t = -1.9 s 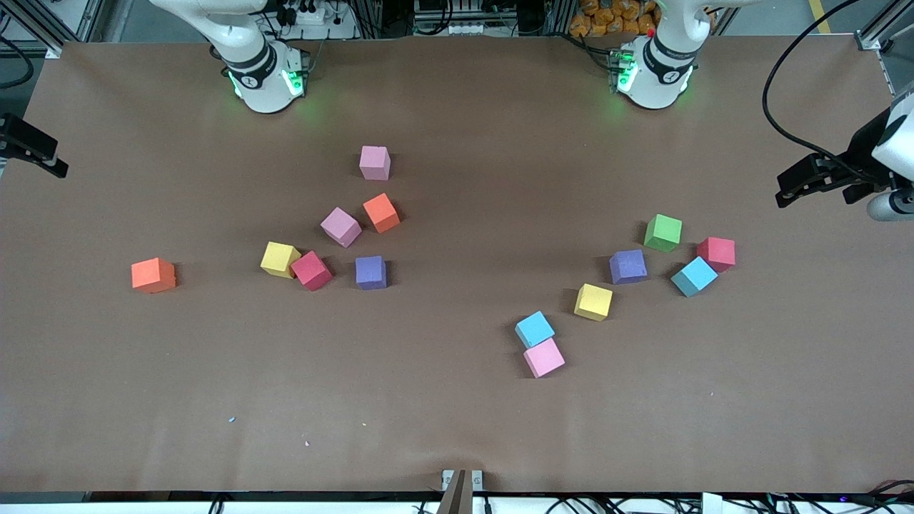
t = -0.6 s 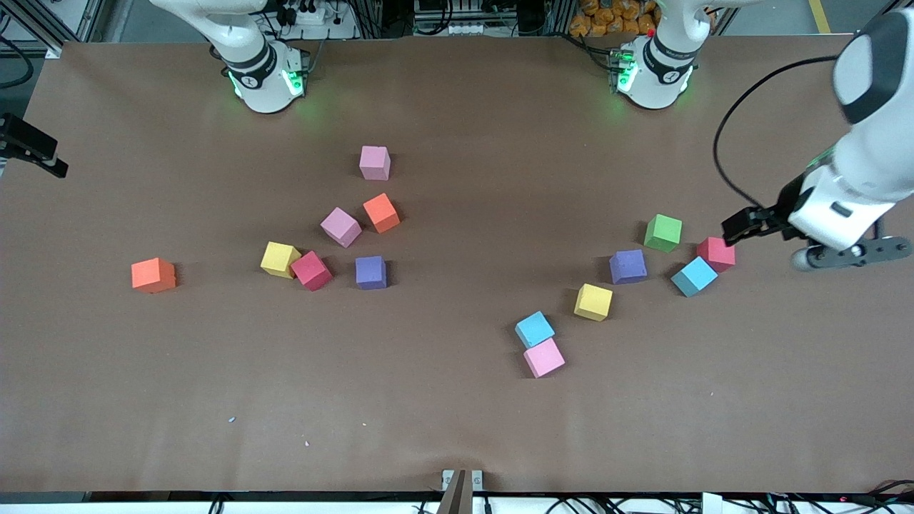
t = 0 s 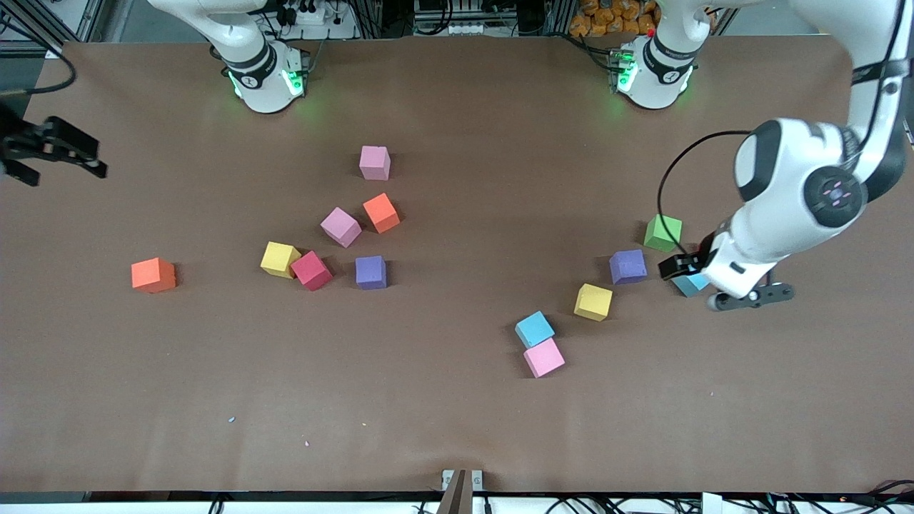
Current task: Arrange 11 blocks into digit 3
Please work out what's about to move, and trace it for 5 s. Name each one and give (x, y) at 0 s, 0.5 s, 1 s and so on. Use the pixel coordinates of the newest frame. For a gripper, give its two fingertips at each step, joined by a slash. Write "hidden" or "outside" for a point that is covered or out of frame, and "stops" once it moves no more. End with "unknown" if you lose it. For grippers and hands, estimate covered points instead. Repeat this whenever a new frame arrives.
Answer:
purple cube: (628, 267) (628, 267) (628, 267) (628, 267) (626, 266) (599, 249) (572, 233) (534, 212) (492, 191) (464, 176) (461, 172)
pink cube: (374, 163) (374, 163) (374, 163) (374, 163) (374, 163) (375, 163) (375, 164) (371, 168) (365, 174) (348, 180) (312, 188)
robot's left gripper: (667, 277)/(711, 269) (631, 280)/(672, 273) (623, 272)/(661, 266) (619, 270)/(656, 264) (615, 270)/(652, 265) (616, 267)/(638, 264) (565, 234)/(587, 233) (502, 189)/(523, 187) (456, 176)/(476, 175) (451, 174)/(470, 172) (449, 170)/(468, 168)
robot's right gripper: (41, 180)/(104, 173) (135, 195)/(190, 179) (204, 188)/(251, 173) (261, 198)/(302, 183) (305, 192)/(340, 178) (347, 167)/(381, 159) (355, 169)/(388, 164) (366, 161)/(392, 159) (371, 161)/(391, 158) (324, 186)/(342, 174) (297, 192)/(311, 174)

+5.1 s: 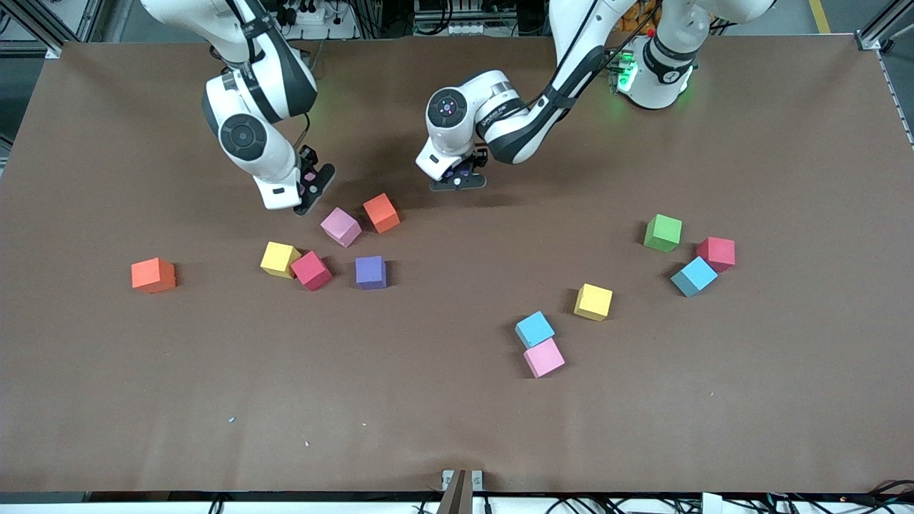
pink cube: (306, 190) (317, 191) (333, 185) (380, 165) (410, 162) (425, 166) (434, 168) stops
robot's left gripper: (447, 170)/(470, 168) (433, 166)/(468, 164) (466, 176)/(505, 167) (565, 224)/(606, 217) (607, 250)/(650, 252) (603, 270)/(644, 278) (597, 282)/(637, 293) (587, 292)/(626, 304) (581, 297)/(619, 308) (574, 298)/(611, 309) (580, 302)/(604, 308)
robot's right gripper: (295, 193)/(309, 175) (304, 200)/(312, 179) (325, 195)/(329, 173) (372, 173)/(373, 151) (411, 176)/(410, 155) (423, 177)/(421, 157) (431, 181)/(428, 161) (435, 180)/(432, 161) (437, 182)/(433, 163) (441, 186)/(435, 161) (445, 177)/(438, 146)

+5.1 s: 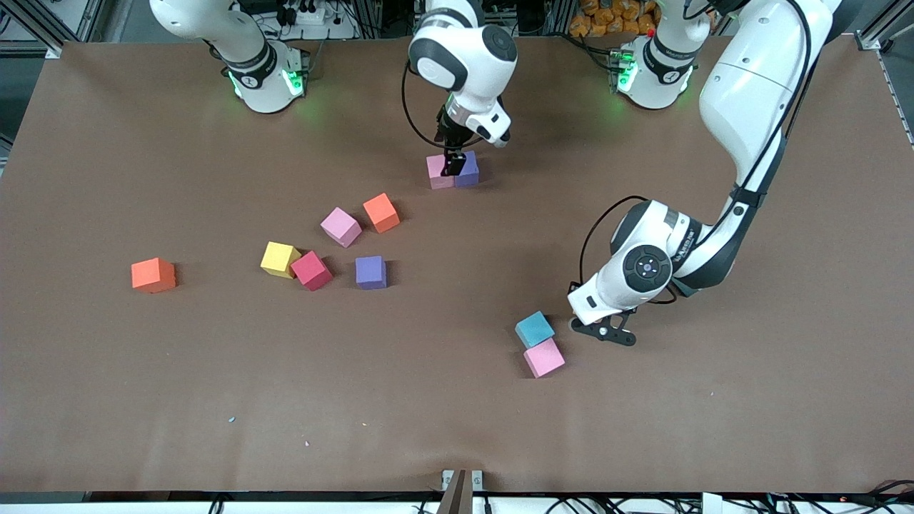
yellow cube: hidden hidden (568, 238) (549, 224) (530, 206) (515, 189) (503, 175) (497, 168) stops
orange cube: (381, 213) (381, 213) (381, 213) hidden hidden hidden (412, 213) (436, 202) (445, 206) (447, 201) (448, 199)
robot's left gripper: (580, 302)/(604, 308) (579, 291)/(605, 289) (571, 264)/(591, 251) (553, 237)/(560, 216) (525, 205)/(524, 184) (515, 187)/(509, 169) (510, 181)/(504, 163) (501, 174)/(497, 155) stops
robot's right gripper: (443, 174)/(438, 142) (406, 206)/(418, 175) (376, 228)/(401, 204) (363, 229)/(390, 207) (362, 225)/(387, 207) (375, 224)/(392, 212) (397, 214)/(417, 206) (422, 205)/(443, 199) (430, 208)/(450, 203) (432, 201)/(453, 197) (432, 197)/(453, 194)

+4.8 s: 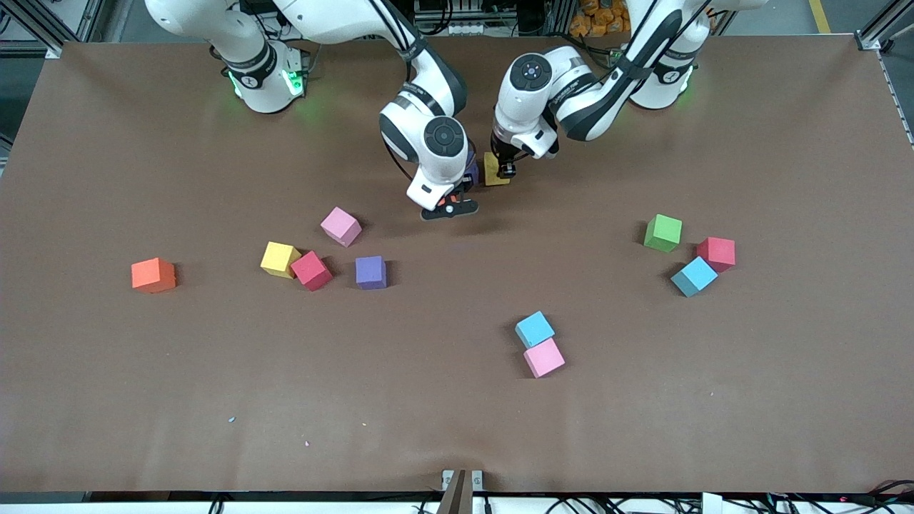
robot's right gripper: (431, 199)/(451, 195) (433, 196)/(453, 192) (433, 196)/(453, 192) (433, 195)/(454, 192) (431, 195)/(456, 191) (428, 194)/(463, 189) (425, 196)/(461, 191) (389, 235)/(427, 233) (364, 252)/(404, 247) (353, 271)/(392, 266) (349, 283)/(388, 275)

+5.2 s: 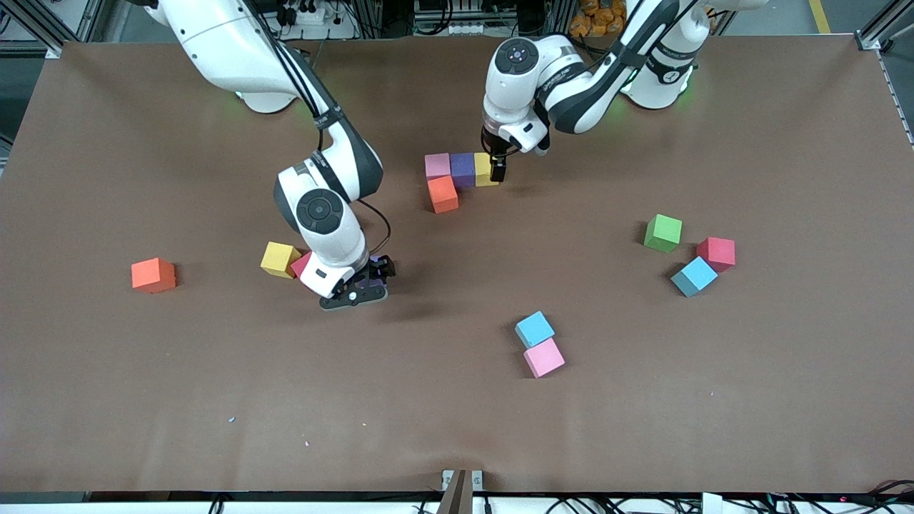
purple cube: (370, 276) (371, 278) (401, 257) (432, 235) (449, 224) stops
robot's left gripper: (494, 179)/(492, 147) (532, 225)/(529, 190) (583, 284)/(584, 244) (583, 327)/(592, 288) (576, 344)/(596, 310) (576, 355)/(602, 325) (572, 364)/(601, 336) (556, 365)/(585, 338) (548, 372)/(576, 346) (542, 376)/(571, 351) (538, 378)/(567, 352)
robot's right gripper: (343, 289)/(382, 281) (345, 285)/(382, 278) (360, 278)/(382, 275) (412, 251)/(433, 246) (441, 224)/(462, 219) stops

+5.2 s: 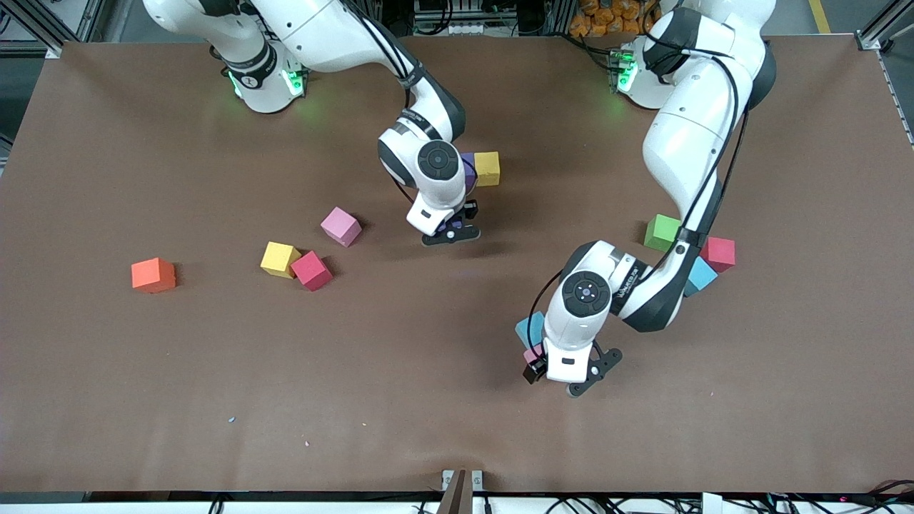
pink cube: (544, 357) (544, 357) (543, 358) (547, 347) (553, 333) (571, 333) (591, 318) (597, 279) (556, 247) (512, 216) (497, 213)
light blue cube: (534, 330) (534, 330) (533, 330) (532, 319) (530, 305) stops
robot's left gripper: (537, 377)/(566, 353) (535, 376)/(563, 351) (535, 372)/(557, 352) (536, 359)/(553, 341) (538, 335)/(555, 317) (567, 343)/(583, 324) (589, 338)/(604, 315) (599, 296)/(611, 272) (564, 264)/(567, 239) (517, 228)/(516, 204) (501, 224)/(497, 202)
robot's right gripper: (438, 226)/(458, 222) (437, 225)/(457, 222) (436, 225)/(457, 222) (435, 224)/(455, 220) (433, 222)/(454, 219) (432, 221)/(453, 218) (422, 220)/(456, 215) (420, 217)/(457, 212) (379, 246)/(419, 241) (323, 273)/(362, 261) (282, 285)/(318, 268)

